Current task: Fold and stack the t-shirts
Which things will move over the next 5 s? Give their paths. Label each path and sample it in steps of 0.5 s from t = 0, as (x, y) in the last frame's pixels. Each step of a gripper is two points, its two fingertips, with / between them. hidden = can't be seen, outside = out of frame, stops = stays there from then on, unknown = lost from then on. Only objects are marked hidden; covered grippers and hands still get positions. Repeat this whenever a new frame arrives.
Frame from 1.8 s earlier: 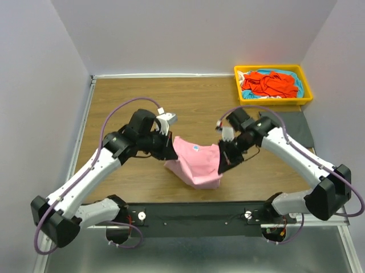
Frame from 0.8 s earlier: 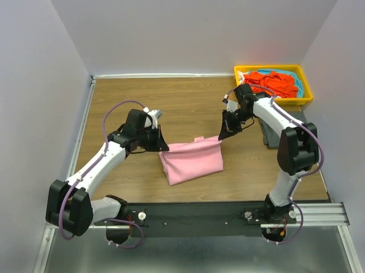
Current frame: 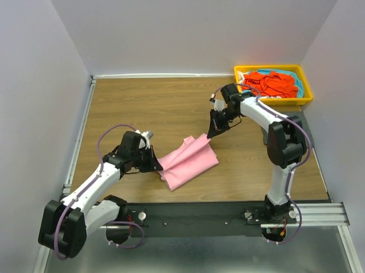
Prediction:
pink t-shirt: (188, 162) (183, 163) (180, 164) (180, 163) (180, 162) (180, 162) (180, 162) (180, 162) (180, 162) (183, 156) (186, 148)
robot's left gripper: (162, 168)/(162, 168) (157, 166)/(157, 166) (144, 163)/(154, 159) (168, 154)/(172, 153) (179, 158)/(183, 157) (165, 163)/(168, 162) (152, 168)/(160, 159) (148, 173)/(158, 164) (151, 172)/(156, 168) (165, 151)/(165, 151) (157, 134)/(166, 132)
robot's right gripper: (208, 137)/(208, 137) (202, 133)/(208, 134) (207, 126)/(215, 125) (198, 144)/(202, 144) (179, 140)/(182, 140) (180, 144)/(184, 143) (186, 151)/(189, 151) (188, 151)/(192, 151) (191, 153)/(194, 152) (198, 147)/(202, 147) (204, 142)/(209, 142)

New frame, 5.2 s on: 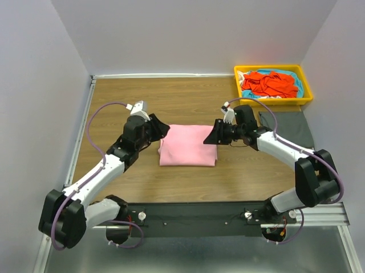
robot's left gripper: (164, 128)/(169, 127) (166, 155)/(168, 153) (165, 139)/(168, 137) (170, 131)/(173, 130) (166, 131)/(167, 130) (171, 139)/(173, 138) (167, 156)/(168, 154) (165, 133)/(168, 131) (210, 137)/(221, 143) (218, 159)/(223, 165) (212, 161)/(217, 167)
robot's right gripper: (204, 142)/(207, 143) (203, 159)/(206, 161) (203, 140)/(205, 141) (200, 130)/(203, 132) (205, 128)/(207, 131) (205, 143)/(207, 145) (208, 159)/(210, 161) (217, 137)/(223, 139) (238, 133)/(254, 138) (241, 139)/(258, 145) (238, 142)/(255, 148)

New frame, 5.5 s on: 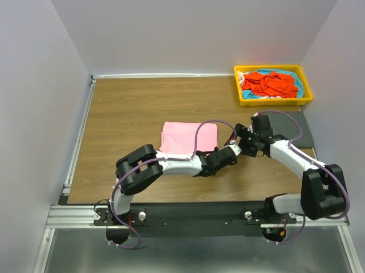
pink t-shirt: (189, 143) (192, 144) (193, 145) (207, 139) (231, 132) (255, 128) (273, 123) (282, 123) (286, 124) stops
robot's left gripper: (212, 162)/(212, 162) (215, 157)/(215, 157) (216, 157)/(217, 157) (198, 127)/(211, 135) (141, 126)/(158, 128) (140, 125)/(156, 126) (140, 126)/(157, 127) (138, 127)/(155, 127) (139, 129)/(155, 130) (139, 129)/(155, 130) (139, 125)/(156, 126)
robot's right gripper: (226, 145)/(239, 152) (212, 141)/(221, 149) (208, 149)/(209, 150) (220, 141)/(220, 141) (252, 128)/(252, 128) (278, 118)/(278, 118) (293, 114)/(293, 114) (301, 118)/(301, 118) (304, 122)/(304, 122) (310, 122)/(323, 123) (326, 106)/(346, 116)

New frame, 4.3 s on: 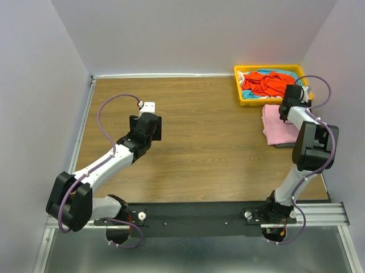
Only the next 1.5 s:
robot's left gripper: (139, 129)/(155, 130) (140, 128)/(156, 128) (136, 116)/(153, 115) (114, 127)/(131, 123)
robot's right gripper: (306, 122)/(313, 122) (316, 118)/(333, 121) (327, 99)/(349, 115) (303, 122)/(326, 132)

